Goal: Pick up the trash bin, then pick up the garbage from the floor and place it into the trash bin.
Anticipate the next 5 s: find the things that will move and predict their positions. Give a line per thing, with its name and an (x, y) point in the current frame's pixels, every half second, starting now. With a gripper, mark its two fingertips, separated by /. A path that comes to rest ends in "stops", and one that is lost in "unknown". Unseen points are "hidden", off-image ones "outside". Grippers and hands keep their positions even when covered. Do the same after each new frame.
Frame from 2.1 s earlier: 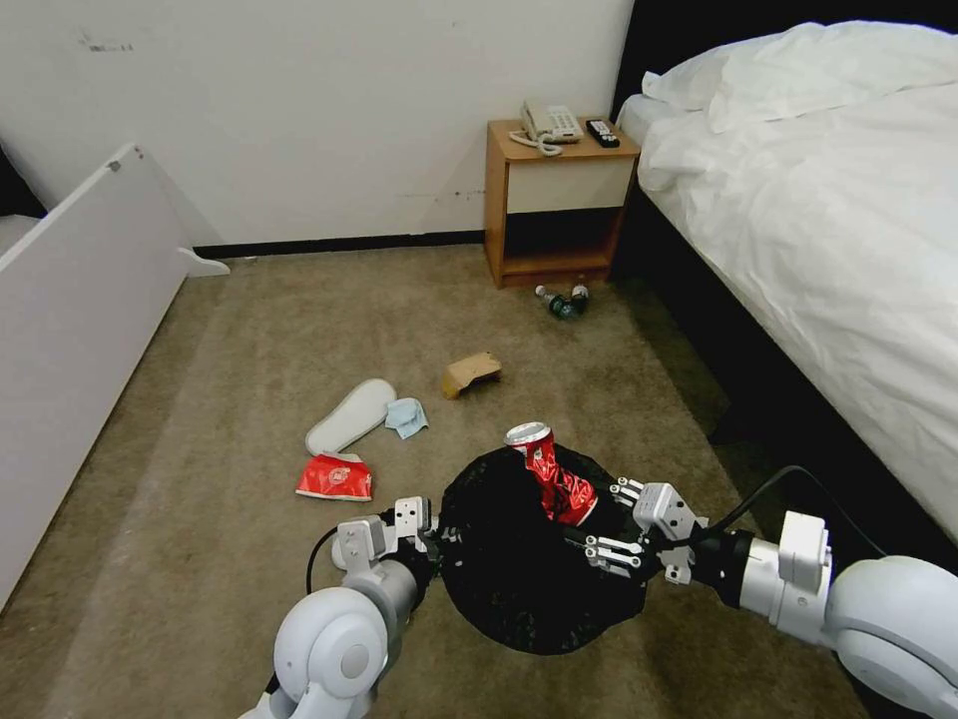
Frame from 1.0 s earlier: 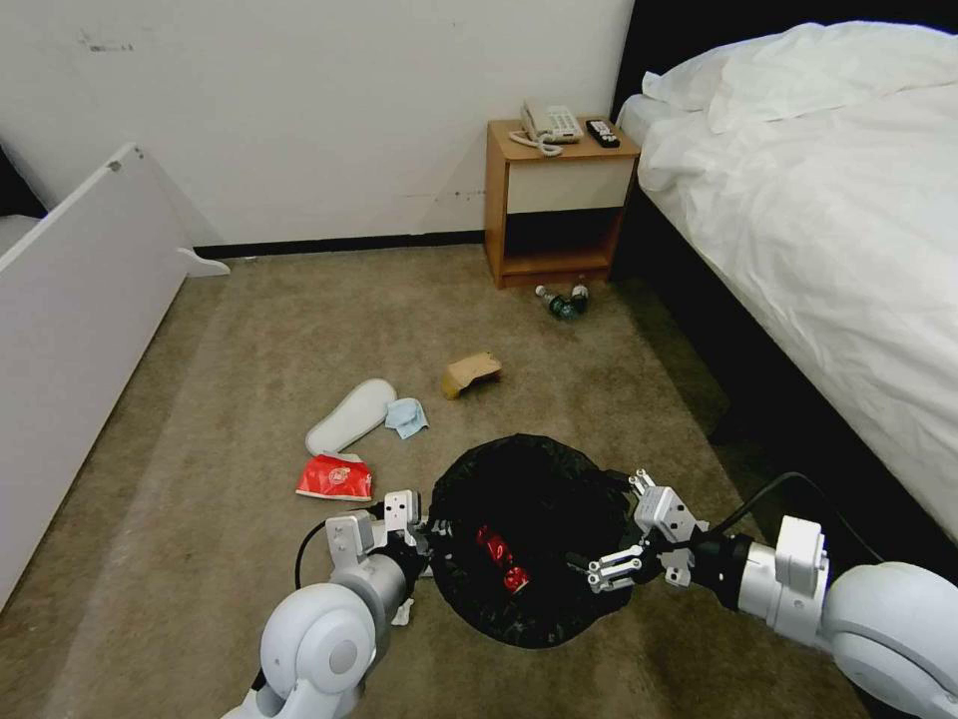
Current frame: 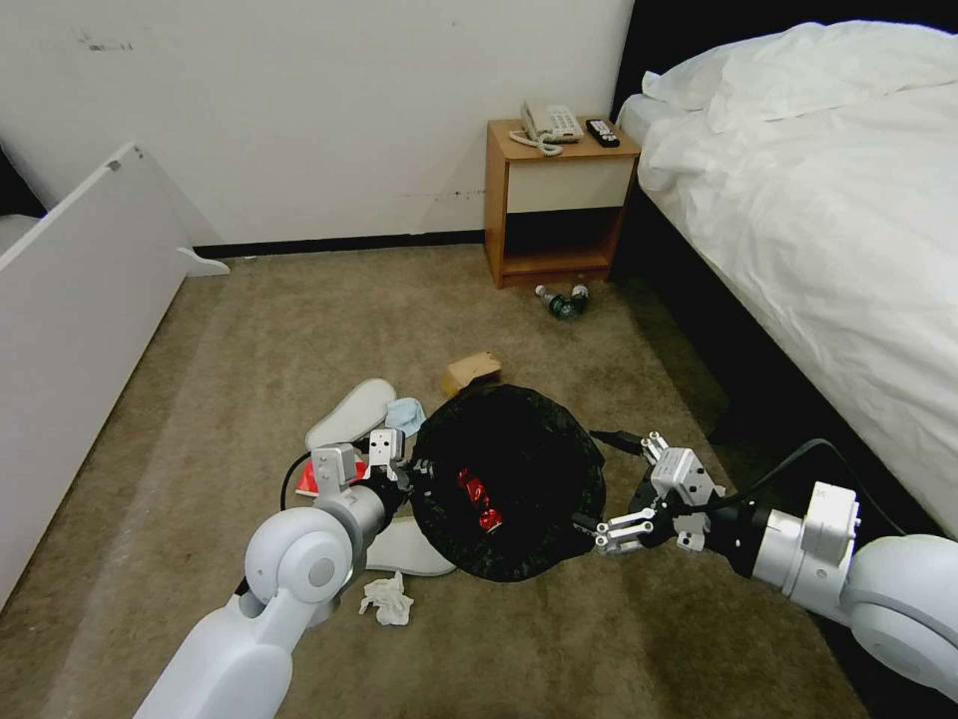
black-lined trash bin: (507, 482) (485, 469) (424, 468) (395, 526) (389, 533) (385, 540) (385, 540) (383, 538) (379, 535) (374, 531) (373, 529)
crushed red can: (479, 500) (457, 489) (401, 489) (373, 545) (365, 551) (360, 556) (359, 555) (359, 554) (355, 552) (350, 549) (349, 547)
crumpled white tissue: (386, 599) (386, 599) (386, 599) hidden hidden hidden hidden hidden hidden (428, 592) (428, 595)
white slipper: (397, 550) (397, 550) (397, 550) hidden hidden hidden hidden (443, 539) stops
robot's left gripper: (437, 456)/(437, 456) (410, 445)/(411, 445) (360, 437)/(361, 437) (320, 507)/(320, 507) (311, 515)/(312, 514) (307, 520)/(308, 520) (307, 519)/(307, 519) (306, 517)/(307, 517) (303, 518)/(304, 518) (296, 514)/(297, 514) (294, 511)/(295, 511)
robot's right gripper: (599, 433)/(557, 501) (644, 339)/(591, 402) (712, 318)/(648, 362) (725, 363)/(654, 394) (745, 387)/(669, 414) (734, 418)/(658, 445) (725, 425)/(650, 452) (722, 424)/(648, 451) (715, 425)/(642, 451) (708, 429)/(638, 454) (708, 429)/(638, 454)

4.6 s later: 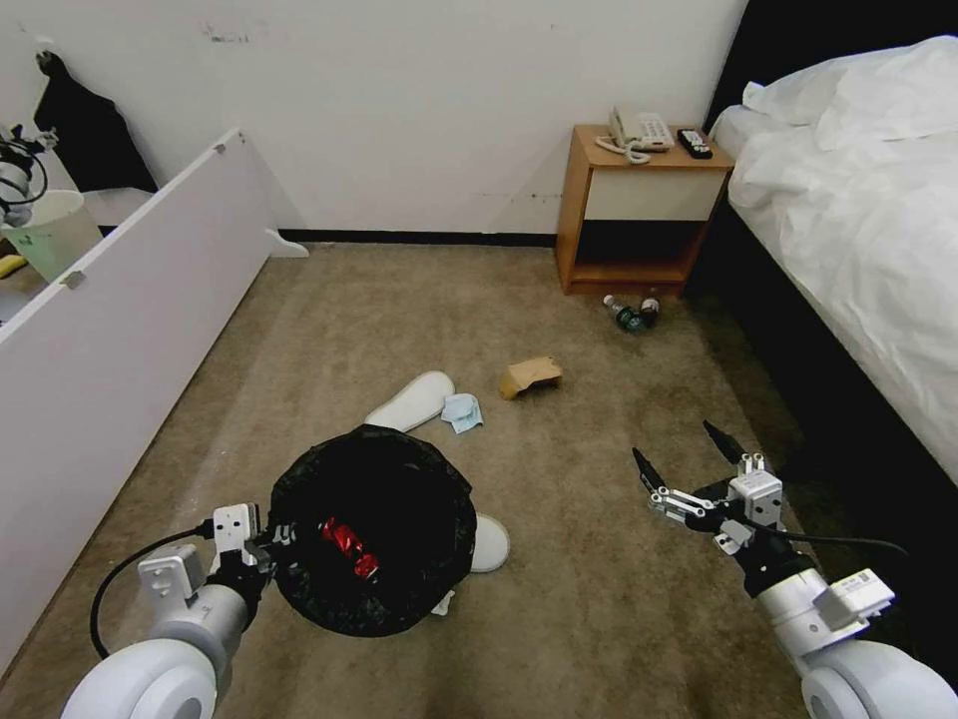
crumpled white tissue: (428, 592) (428, 596) (428, 607) (429, 617) (440, 634) (480, 657) (516, 671) stops
white slipper: (446, 541) (446, 545) (446, 556) (447, 564) (458, 579) (497, 598) (528, 611) stops
robot's right gripper: (708, 429)/(637, 454) (708, 429)/(638, 455) (708, 431)/(638, 457) (706, 432)/(637, 458) (706, 433)/(637, 458) (706, 435)/(637, 460) (706, 436)/(637, 460) (683, 458)/(620, 482) (651, 499)/(592, 515) (600, 546)/(544, 552) (588, 583)/(530, 581)

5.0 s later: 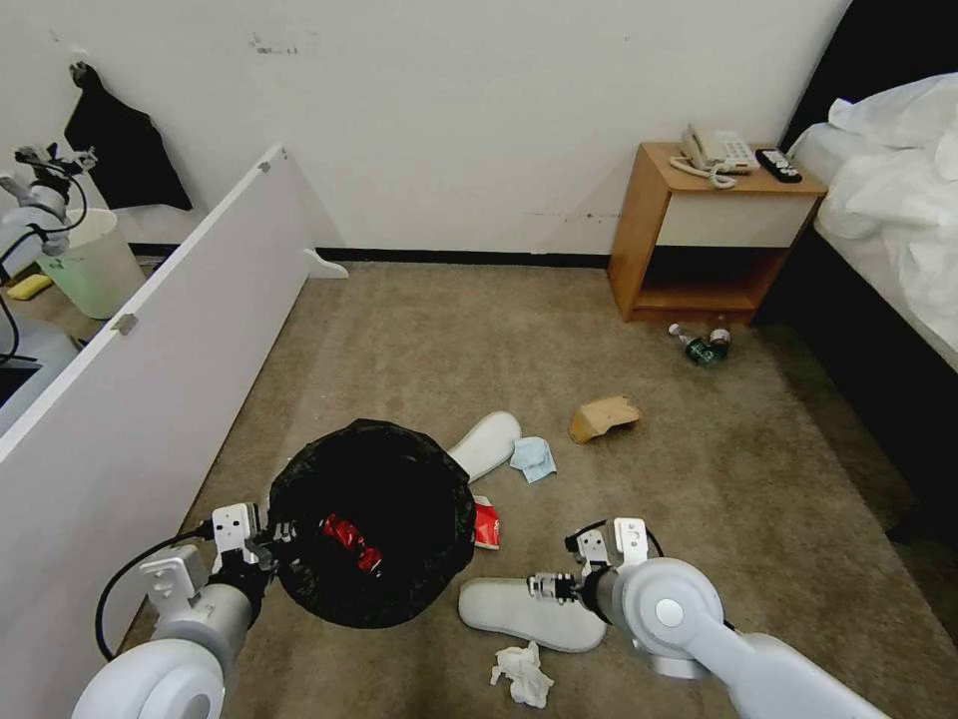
black-lined trash bin: (373, 524) (363, 524) (353, 523) (344, 521) (335, 520) (335, 524) (332, 526) stops
crushed red can: (352, 544) (344, 543) (335, 542) (326, 541) (317, 539) (317, 544) (313, 544) stops
robot's left gripper: (295, 511)/(295, 511) (287, 511)/(288, 511) (273, 511)/(273, 511) (261, 510)/(262, 510) (256, 508)/(256, 508) (256, 511)/(257, 511) (254, 511)/(255, 511) (249, 512)/(250, 512) stops
robot's right gripper: (588, 583)/(530, 581) (588, 612)/(530, 625) (563, 591)/(510, 614) (534, 606)/(483, 632) (538, 633)/(483, 653) (576, 654)/(519, 669) (558, 646)/(502, 661) (539, 651)/(484, 659) (541, 652)/(486, 659) (529, 658)/(474, 665) (520, 660)/(490, 664)

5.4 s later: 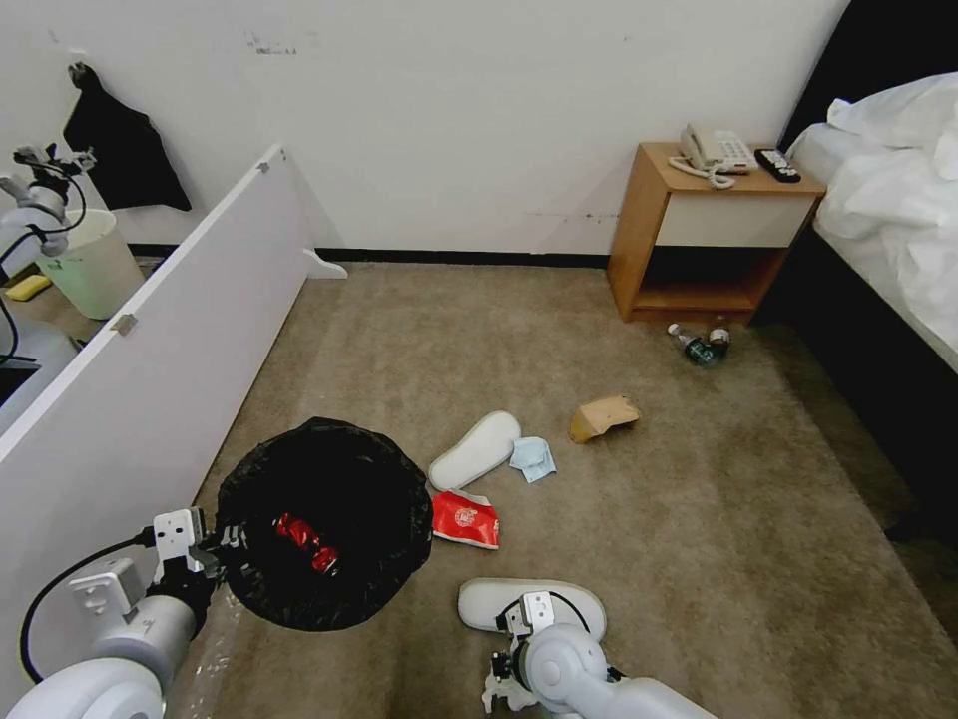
black-lined trash bin: (325, 524) (328, 523) (349, 534) (375, 551) (403, 570) (428, 573) (451, 572) (474, 568) (497, 552) (519, 537) (538, 524)
crushed red can: (305, 544) (310, 542) (327, 551) (351, 566) (381, 587) (406, 591) (428, 591) (450, 587) (472, 573) (494, 559) (513, 549)
crumpled white tissue: (512, 685) (506, 686) (548, 626) (610, 540) (637, 447) (611, 419) (574, 408) (543, 405) (533, 438) (523, 471) (512, 498)
robot's left gripper: (247, 512)/(248, 512) (250, 510)/(251, 510) (273, 515)/(274, 515) (297, 521)/(298, 521) (330, 544)/(331, 544) (349, 556)/(350, 556) (386, 555)/(386, 555) (413, 530)/(413, 530) (431, 501)/(431, 501) (455, 498)/(455, 498) (464, 499)/(464, 499)
robot's right gripper: (507, 662)/(502, 663) (505, 656)/(505, 656) (532, 598)/(531, 598) (598, 516)/(598, 516) (651, 411)/(651, 411) (617, 362)/(617, 362) (581, 338)/(581, 338) (534, 392)/(534, 392) (521, 430)/(521, 431) (518, 452)/(518, 453) (517, 465)/(516, 466)

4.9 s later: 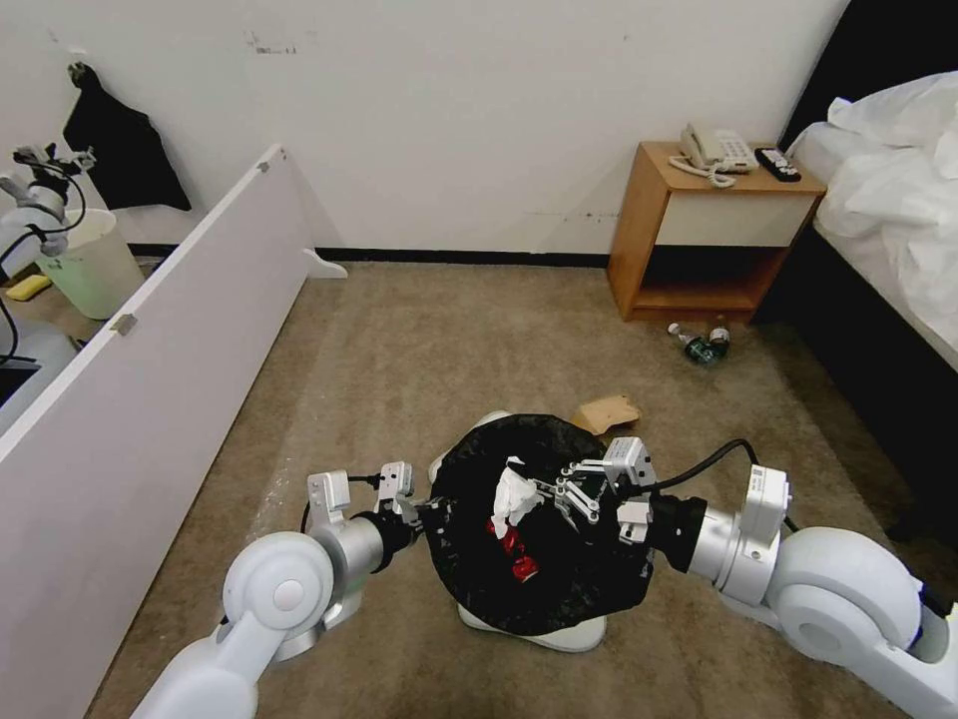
black-lined trash bin: (537, 524) (539, 523) (538, 517) (528, 518) (491, 540) (438, 557) (390, 555) (374, 551) (369, 546) stops
crushed red can: (512, 548) (514, 548) (510, 539) (501, 541) (469, 564) (417, 579) (369, 577) (354, 573) (349, 568) stops
crumpled white tissue: (515, 497) (504, 511) (505, 546) (495, 546) (461, 567) (411, 584) (364, 582) (349, 578) (345, 573) stops
robot's left gripper: (463, 499)/(464, 499) (465, 498)/(465, 498) (462, 492)/(462, 492) (455, 493)/(455, 493) (434, 512)/(434, 512) (370, 538)/(371, 537) (307, 543)/(307, 543) (300, 535)/(301, 535) (294, 530)/(295, 530) stops
robot's right gripper: (517, 465)/(517, 466) (524, 455)/(505, 480) (540, 450)/(500, 505) (548, 433)/(506, 490) (574, 383)/(527, 440) (609, 350)/(558, 397) (620, 392)/(569, 412) (613, 455)/(564, 470) (587, 502)/(538, 507) (576, 536)/(528, 536) (576, 559)/(528, 556)

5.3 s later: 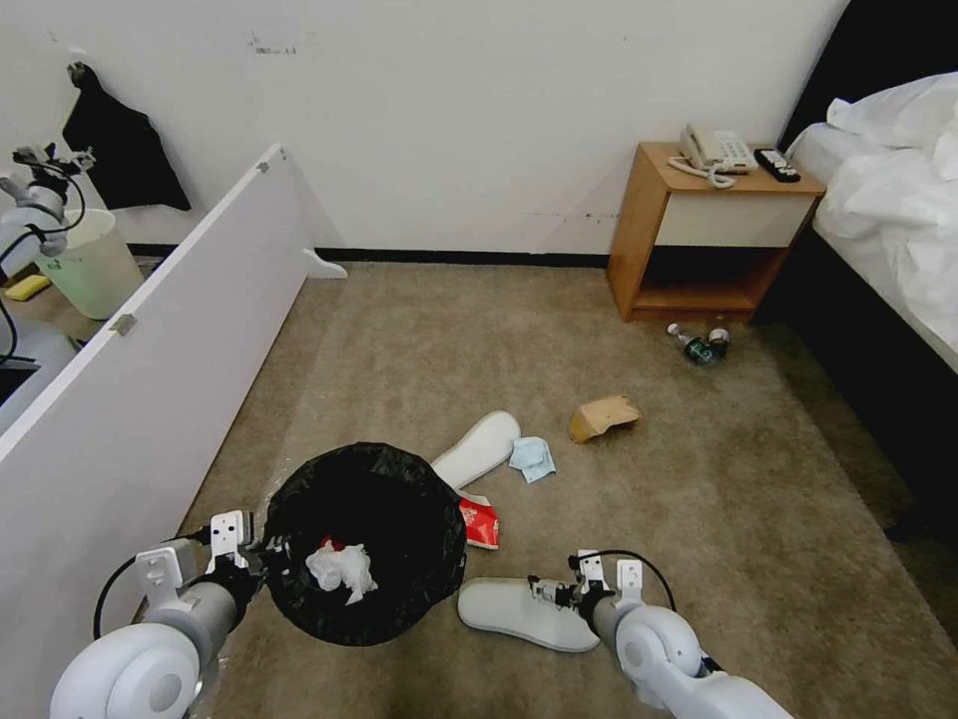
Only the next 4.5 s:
black-lined trash bin: (365, 544) (368, 545) (368, 541) (368, 535) (369, 537) (362, 539) (353, 537) stops
white slipper: (533, 614) (536, 611) (536, 612) (534, 614) (534, 614) (534, 614) (523, 613) (510, 609) stops
robot's right gripper: (579, 582)/(530, 580) (595, 588)/(547, 591) (598, 586)/(551, 596) (588, 600)/(543, 612) (602, 593)/(557, 604) (598, 604)/(553, 615) (573, 605)/(529, 616) (554, 604)/(514, 614) (545, 610)/(521, 616) (525, 602)/(523, 603)

